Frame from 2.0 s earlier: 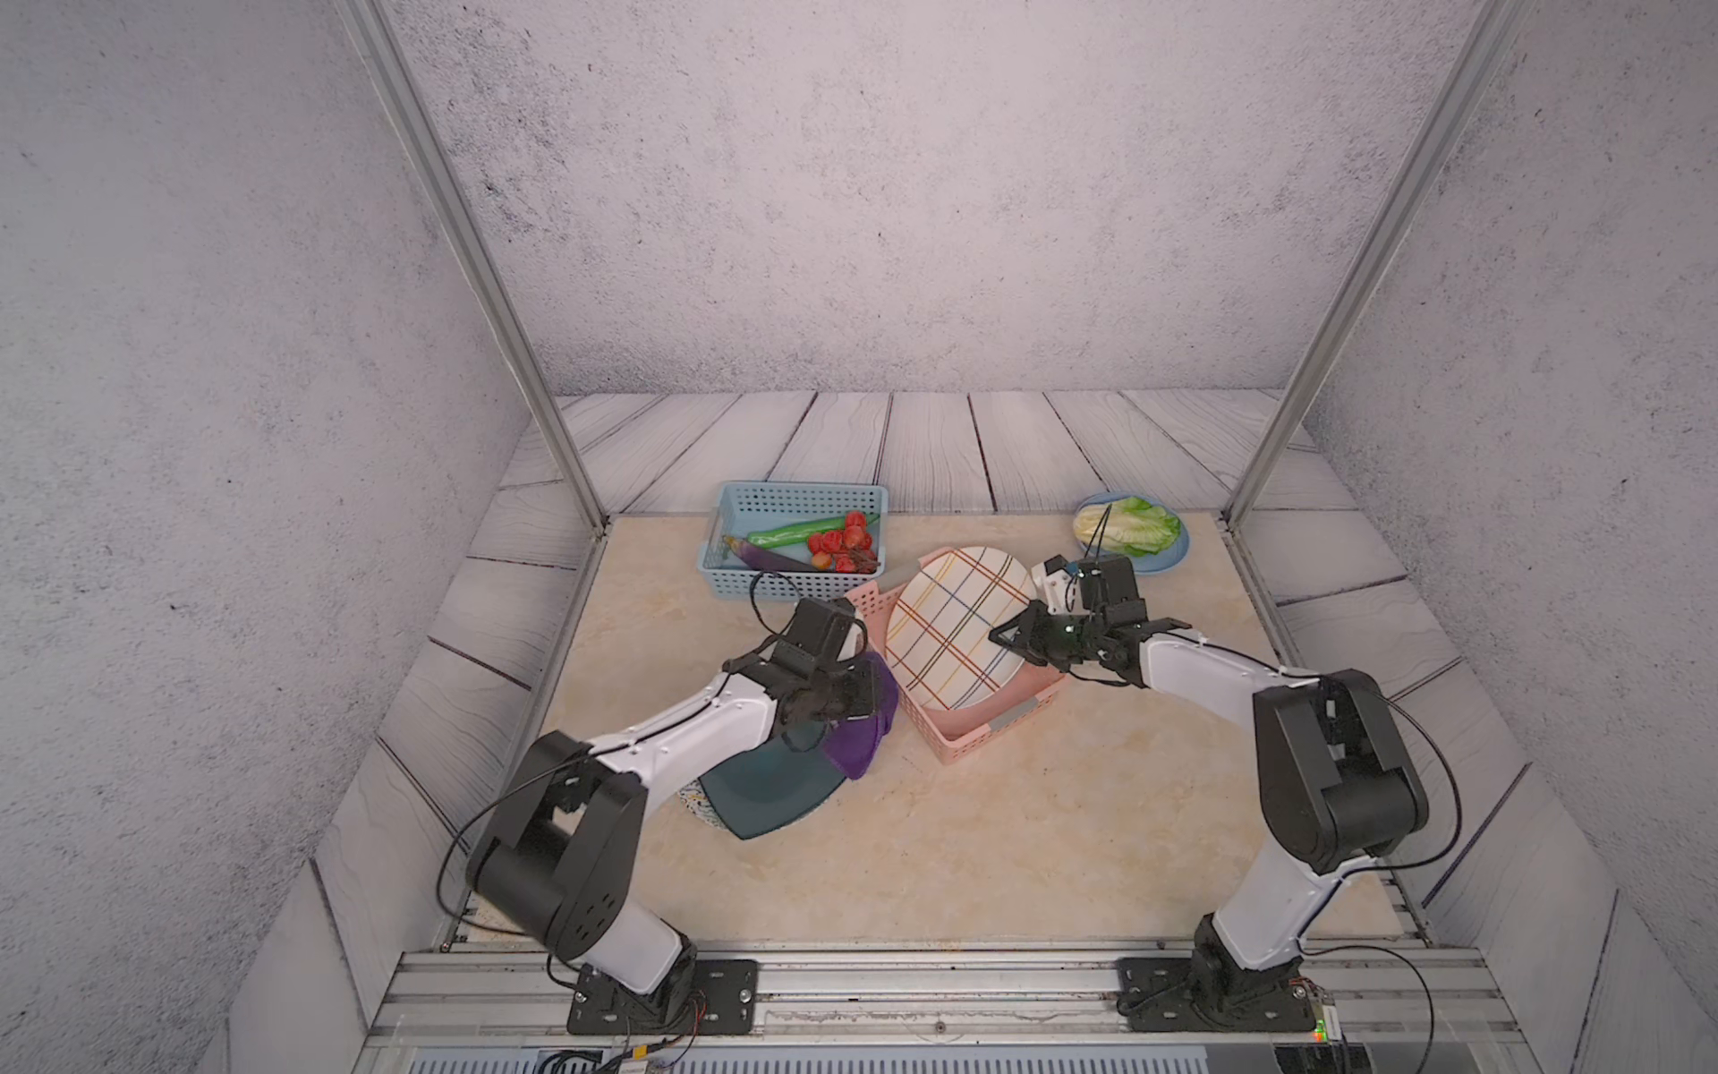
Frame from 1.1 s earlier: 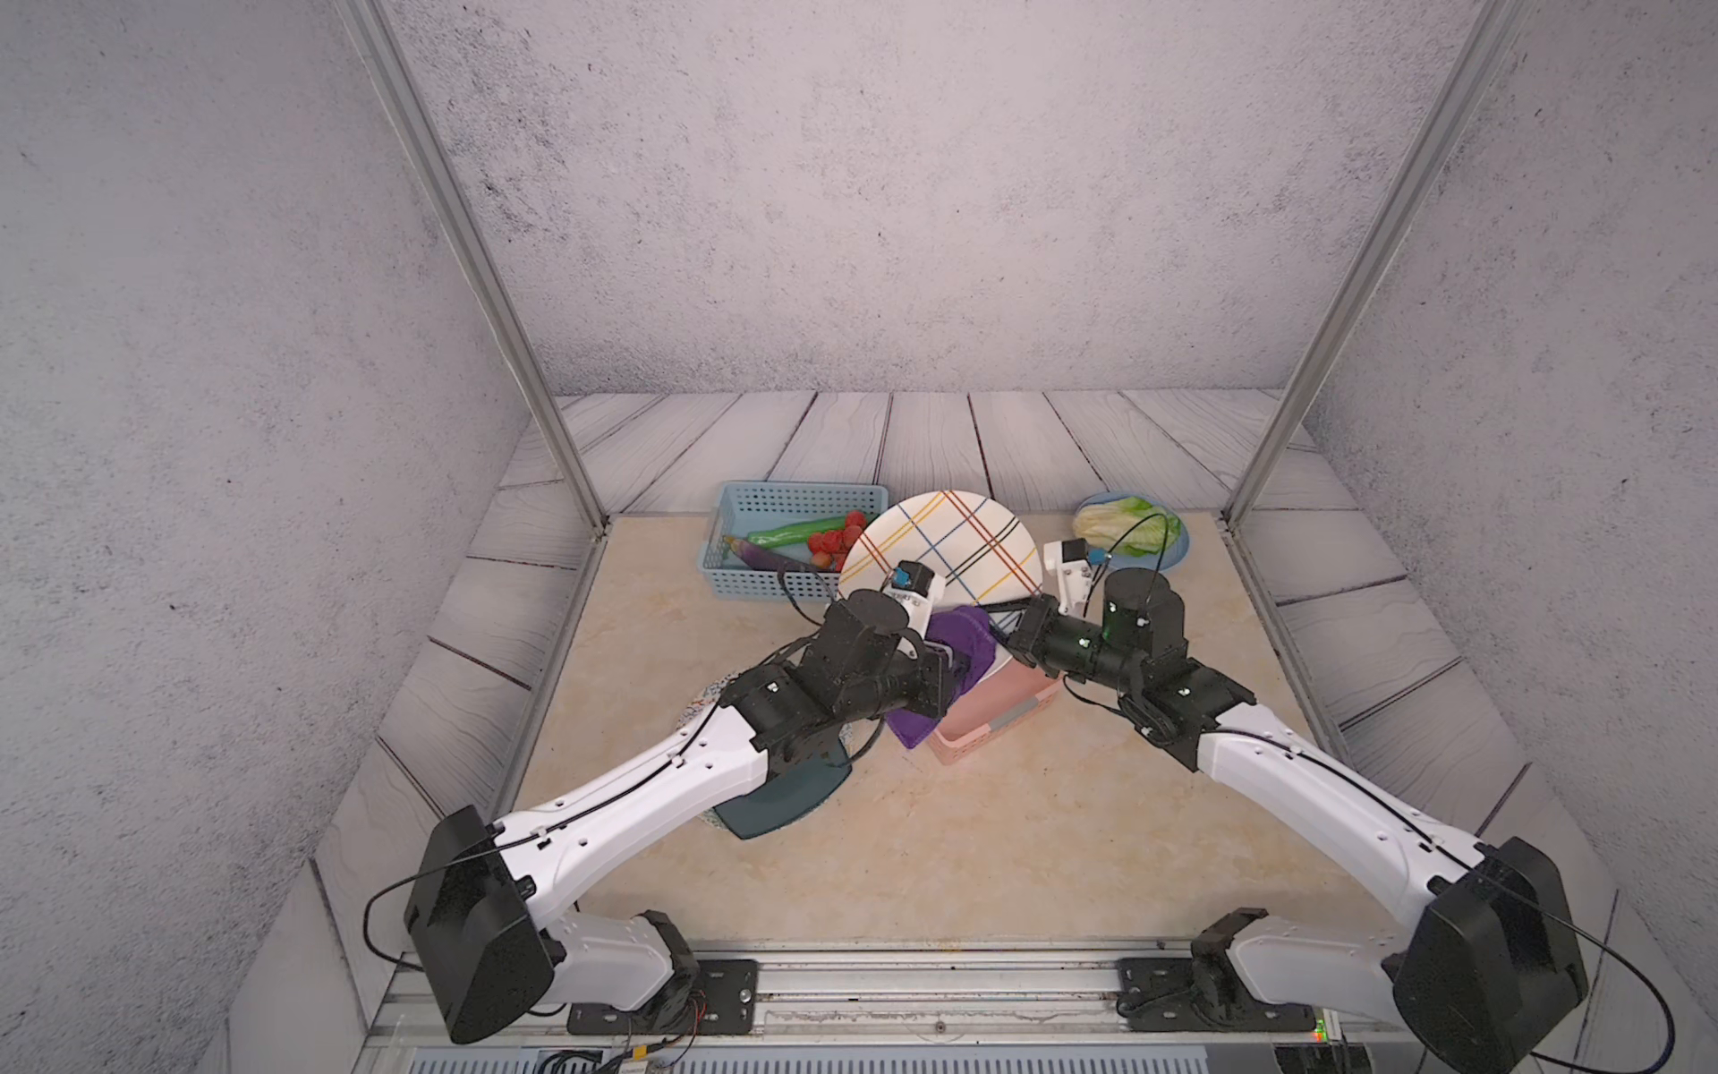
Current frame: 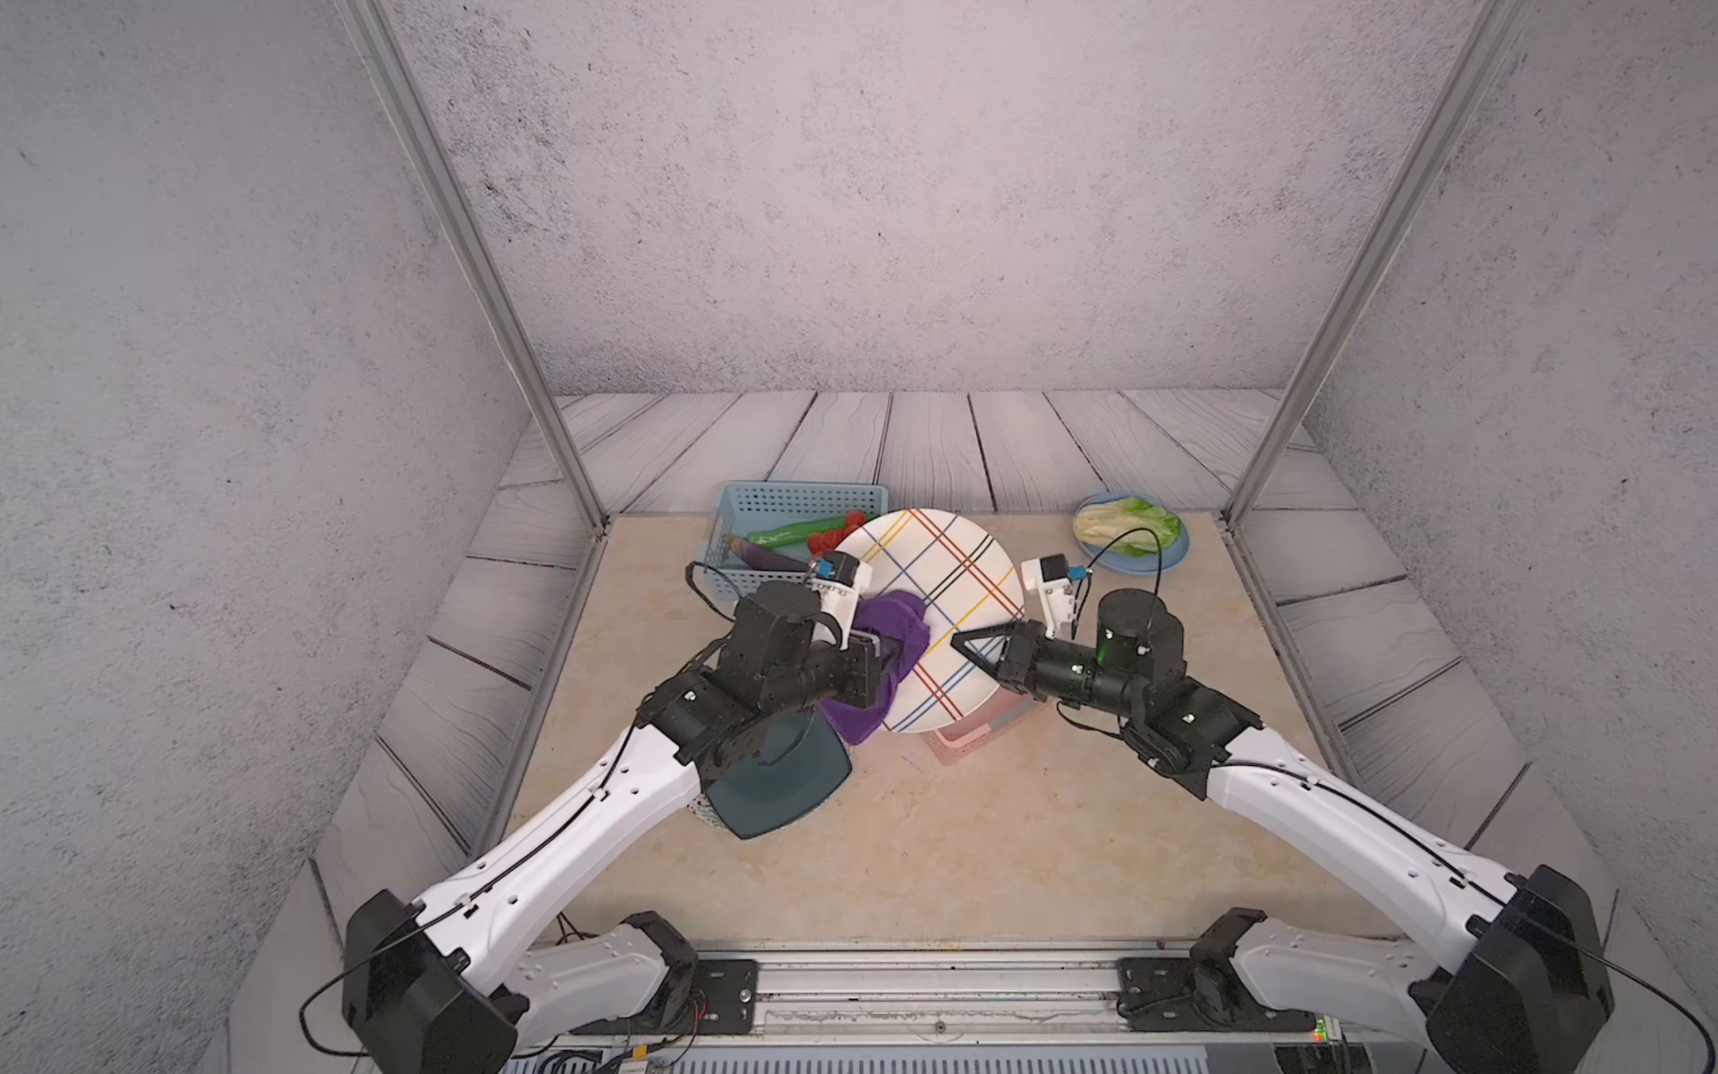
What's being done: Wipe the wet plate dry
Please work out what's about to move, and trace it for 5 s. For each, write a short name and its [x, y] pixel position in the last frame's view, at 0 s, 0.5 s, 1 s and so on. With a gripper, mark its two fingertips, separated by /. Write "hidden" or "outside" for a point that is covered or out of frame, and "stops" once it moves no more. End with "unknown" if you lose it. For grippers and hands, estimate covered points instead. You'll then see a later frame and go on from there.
white plaid plate: [921, 620] [897, 663] [902, 626] [923, 601] [977, 527] [953, 511] [966, 444] [980, 378] [1012, 397] [958, 479] [888, 600]
purple cloth: [875, 663] [913, 628] [829, 601] [862, 607] [820, 524] [840, 499] [873, 525] [906, 551] [860, 555] [843, 547] [885, 542]
robot's left gripper: [891, 646]/[898, 647] [932, 616]/[940, 619] [848, 583]/[855, 583] [880, 587]/[887, 589] [829, 491]/[826, 487] [911, 512]/[907, 509] [871, 477]/[866, 474] [943, 497]/[938, 493] [803, 523]/[805, 524] [842, 525]/[850, 526] [942, 561]/[949, 566]
robot's right gripper: [950, 640]/[952, 641] [921, 675]/[924, 675] [946, 650]/[948, 650] [967, 623]/[968, 624] [1041, 567]/[1039, 566] [997, 577]/[994, 576] [1012, 521]/[1009, 521] [998, 468]/[993, 468] [1040, 473]/[1038, 475] [989, 543]/[990, 543] [944, 617]/[945, 617]

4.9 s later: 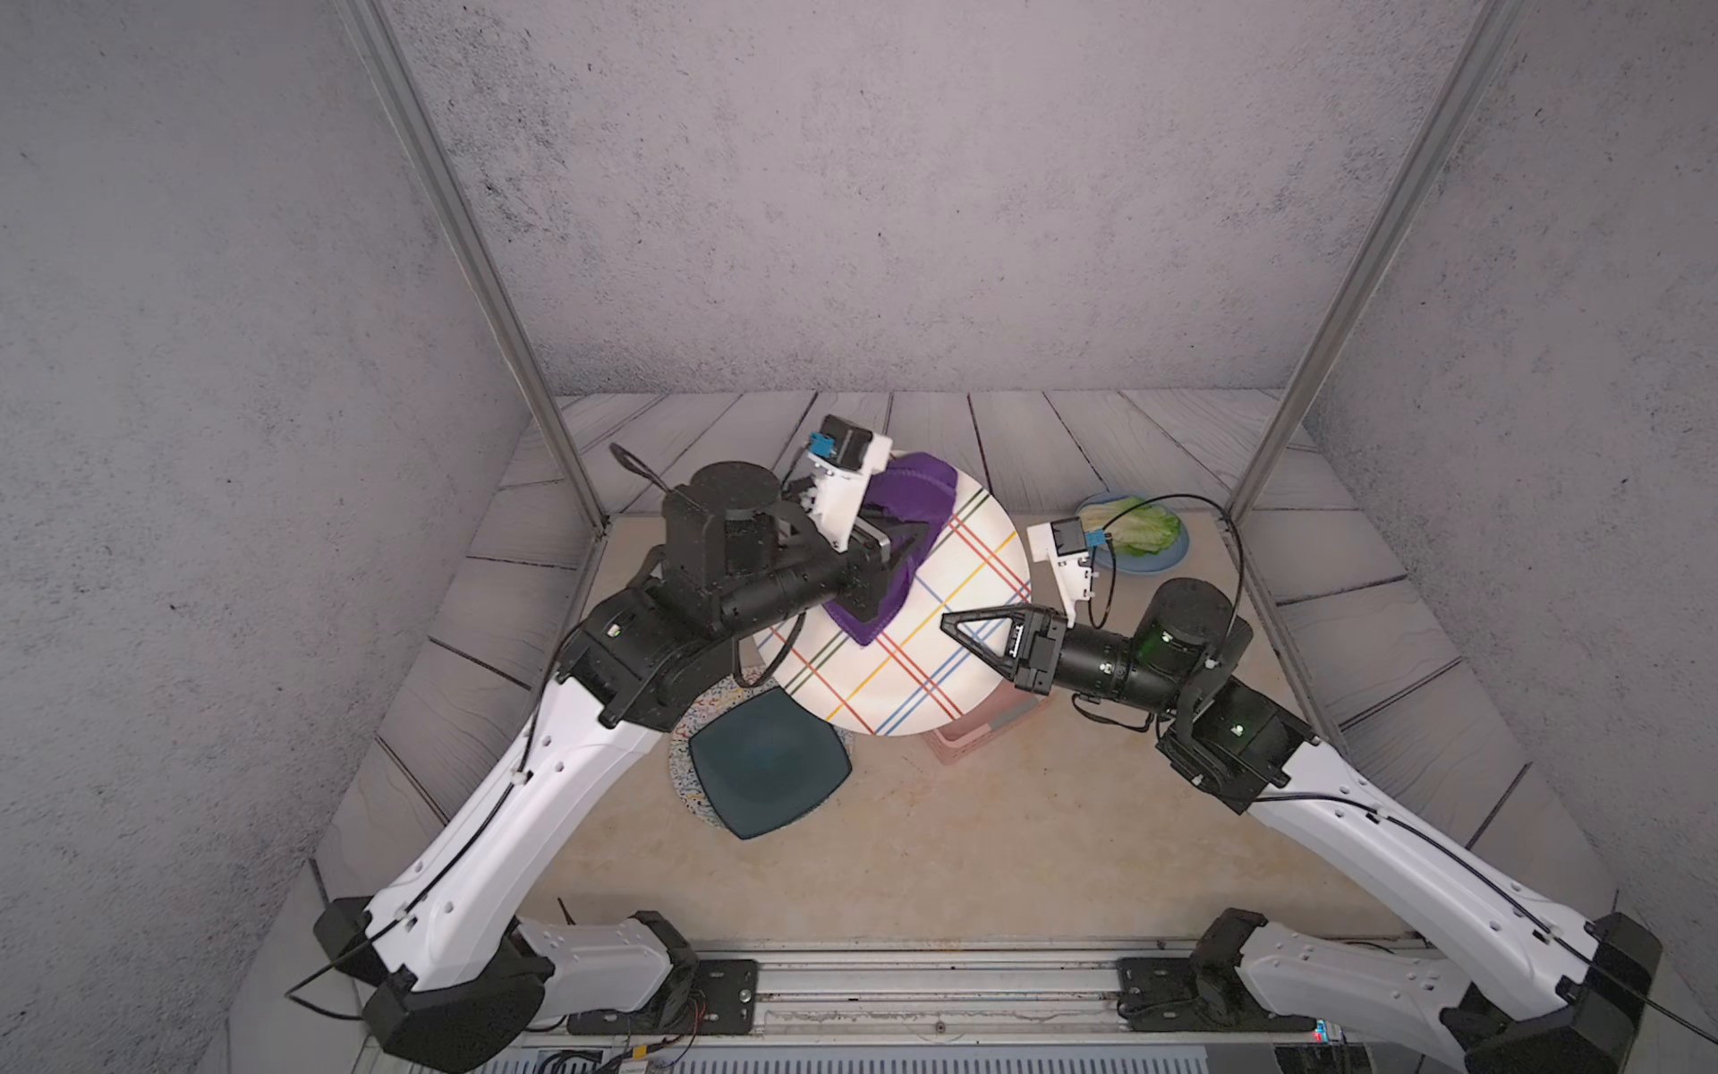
white plaid plate: [889, 596] [884, 616] [915, 601] [930, 556] [865, 599] [895, 589] [964, 502] [974, 475] [948, 491] [937, 459] [927, 427]
purple cloth: [891, 540] [860, 551] [908, 604] [812, 590] [798, 627] [816, 623] [792, 569] [797, 521] [789, 494] [831, 522] [872, 550]
robot's left gripper: [916, 524]/[924, 529] [851, 543]/[859, 545] [944, 617]/[951, 621] [818, 542]/[825, 541] [813, 513]/[816, 510] [874, 472]/[869, 468] [878, 452]/[872, 448] [946, 593]/[945, 590] [887, 590]/[894, 591] [796, 531]/[804, 532] [825, 619]/[833, 621]
robot's right gripper: [941, 623]/[942, 622] [942, 624]/[944, 624] [975, 599]/[977, 600] [975, 604]/[975, 605] [1026, 561]/[1025, 563] [996, 554]/[992, 555] [1032, 493]/[1028, 493] [1031, 478]/[1027, 479] [946, 553]/[946, 554] [897, 648]/[898, 648] [908, 631]/[909, 631]

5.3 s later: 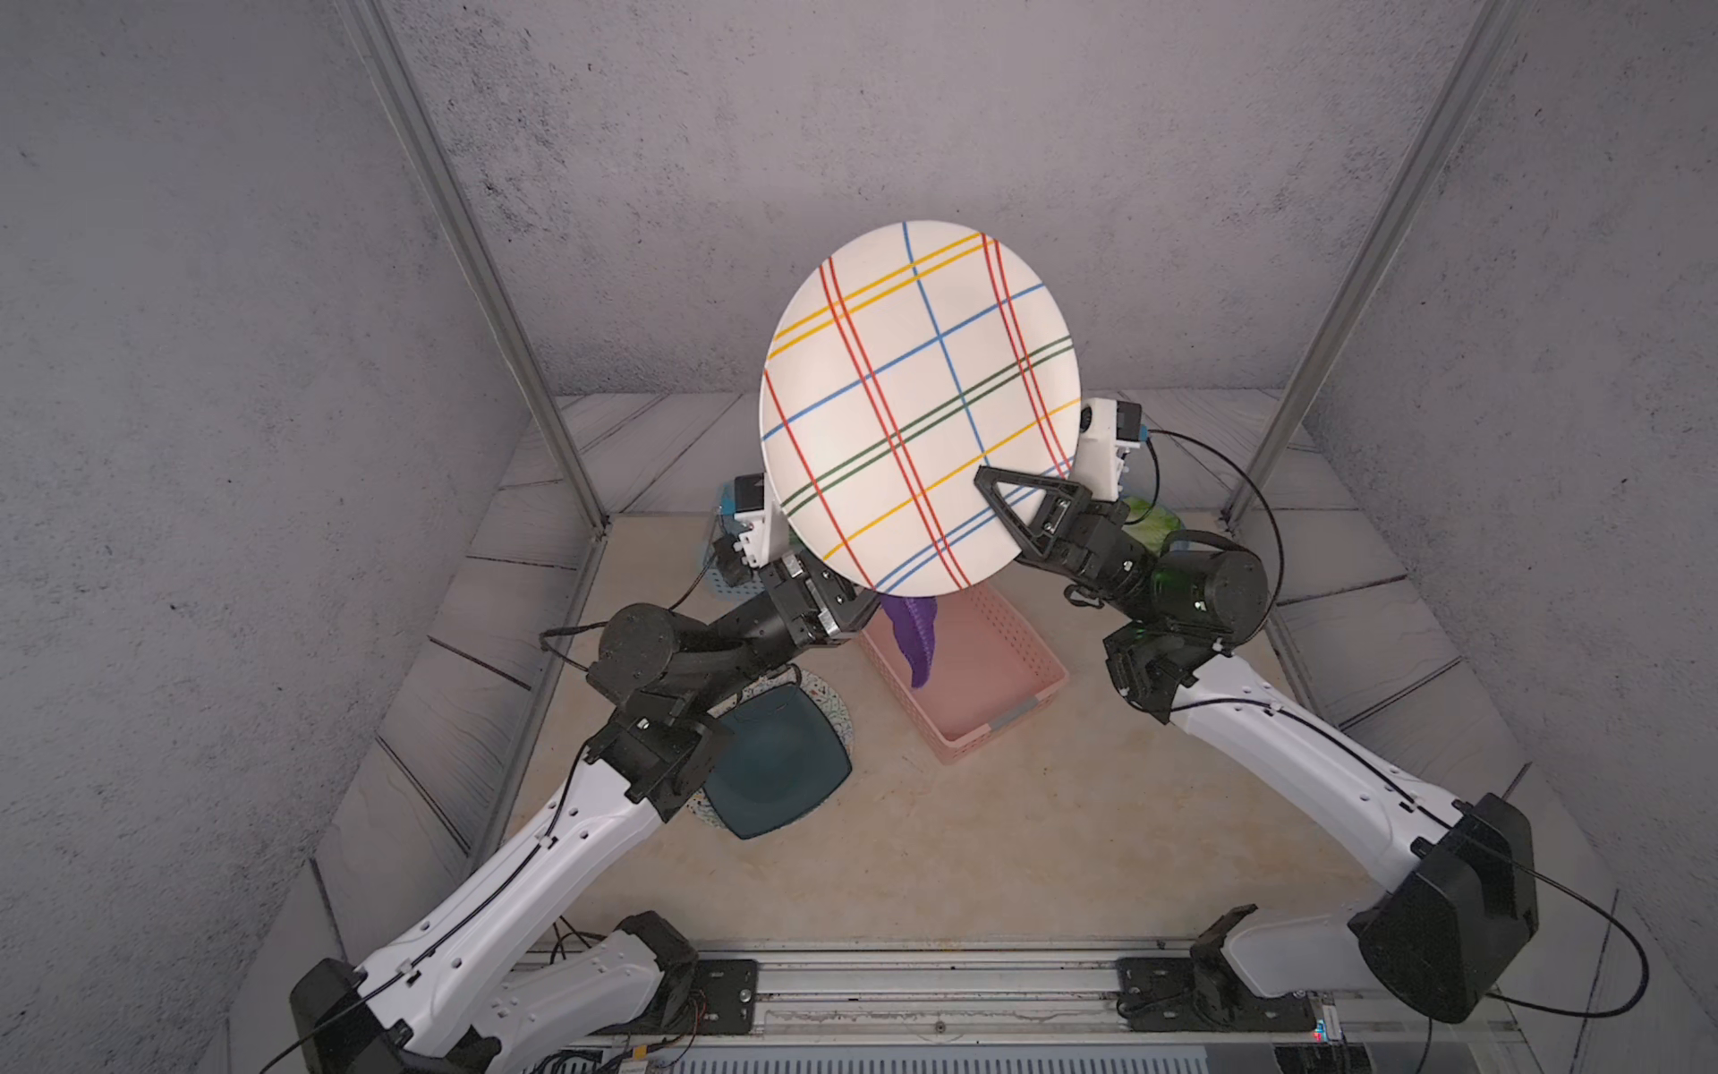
white plaid plate: [921, 408] [966, 410] [994, 467] [964, 532] [940, 582] [912, 642] [907, 647] [907, 628] [866, 659] [825, 690] [776, 718]
purple cloth: [897, 567] [878, 590] [837, 605] [848, 609] [866, 613] [885, 619] [872, 639] [889, 623] [830, 624] [772, 625] [726, 632]
robot's left gripper: [801, 569]/[809, 569] [798, 568]/[801, 565] [810, 464]/[805, 461] [896, 519]/[893, 516] [909, 552]/[907, 550] [851, 591]/[856, 592] [865, 546]/[872, 546] [918, 608]/[925, 610] [904, 608]/[911, 609] [856, 639]/[863, 639] [736, 595]/[744, 595]
robot's right gripper: [896, 648]/[898, 648] [996, 556]/[995, 558] [971, 557]/[968, 558] [998, 496]/[994, 496] [991, 465]/[987, 465] [1030, 529]/[1029, 531] [951, 646]/[952, 645] [956, 662]/[958, 663] [944, 656]/[946, 657] [1004, 588]/[1006, 590] [889, 687]/[891, 688]

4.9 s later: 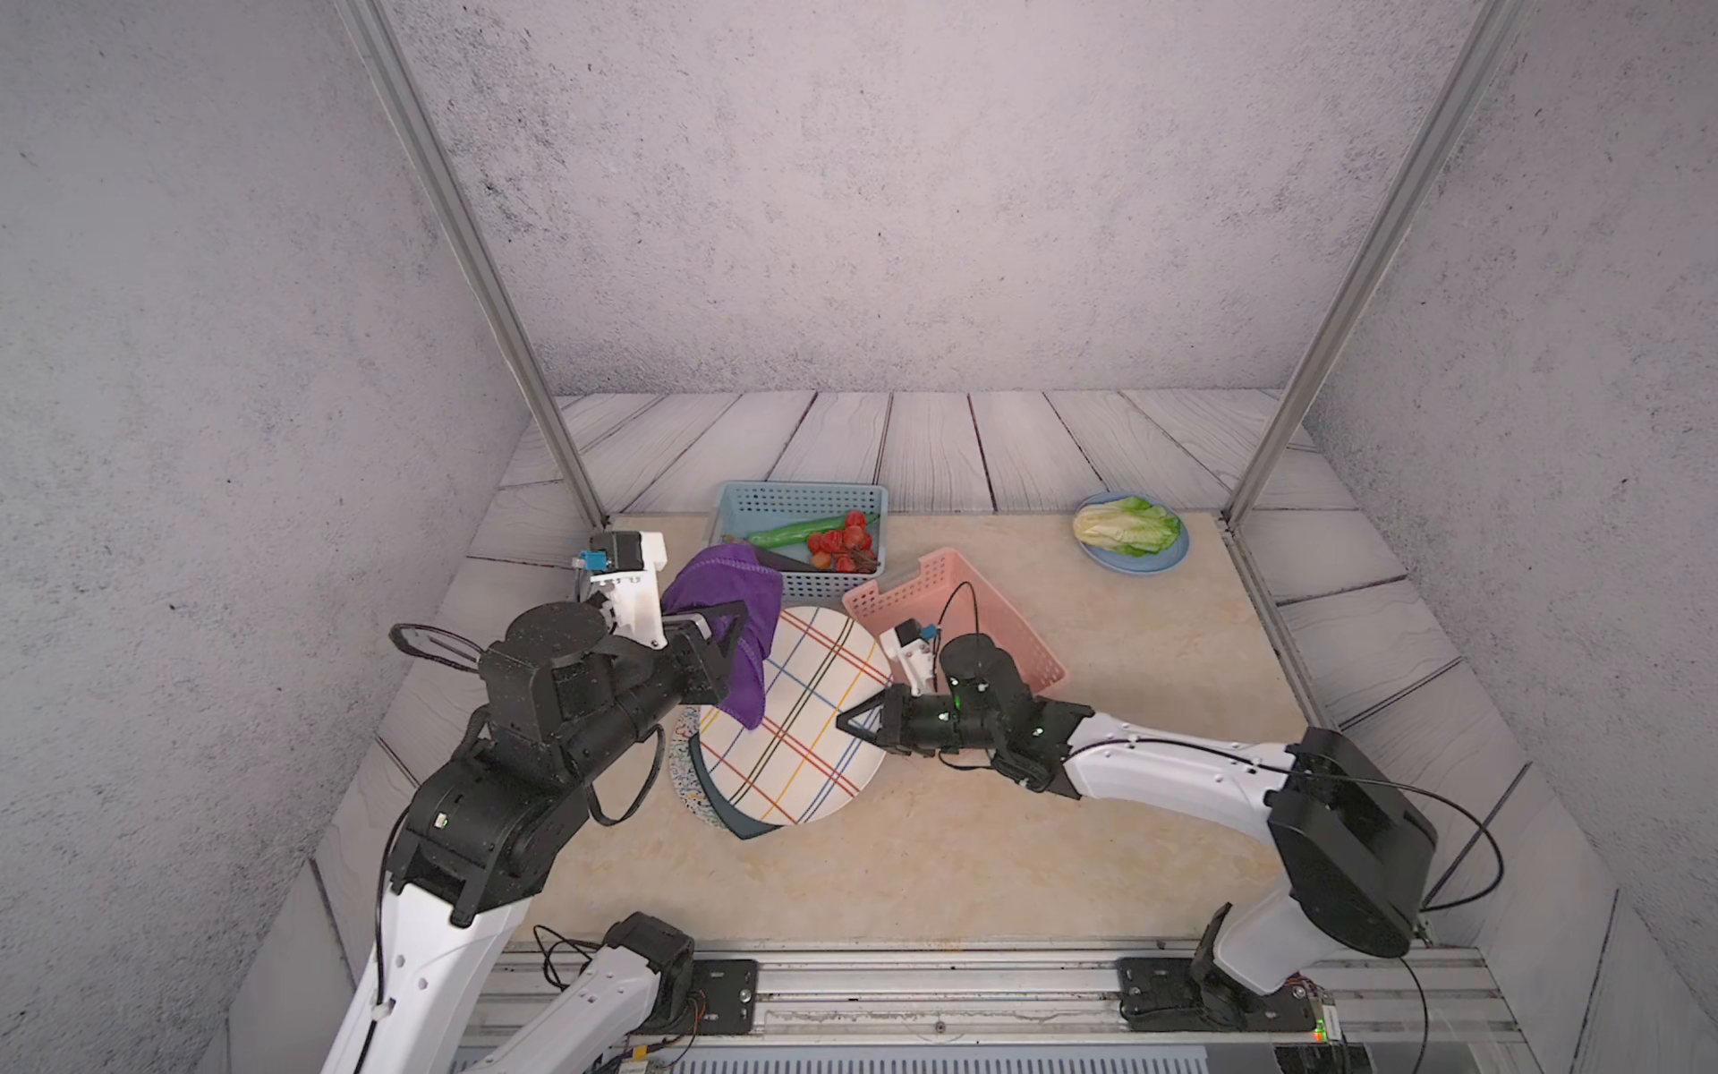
white plaid plate: [792, 714] [755, 727] [755, 743] [766, 759] [777, 766] stops
purple cloth: [725, 626] [727, 641] [729, 645] [738, 655] [757, 674] [801, 715] [915, 814] stops
robot's left gripper: [749, 590]/[757, 590] [737, 622]/[745, 621] [738, 626]/[746, 626] [747, 633]/[755, 632] [752, 644]/[760, 643] [824, 708]/[831, 710] [929, 796]/[942, 804] [893, 750]/[958, 791] [718, 644]/[797, 644] [652, 670]/[729, 666] [637, 680]/[712, 672]
robot's right gripper: [928, 650]/[929, 651] [790, 725]/[793, 726] [790, 748]/[793, 749] [812, 771]/[829, 777] [829, 790]/[876, 795] [905, 712]/[957, 716] [1019, 653]/[1073, 675] [1041, 652]/[1096, 676] [1162, 625]/[1222, 666] [1195, 688]/[1262, 724] [1133, 665]/[1200, 677]

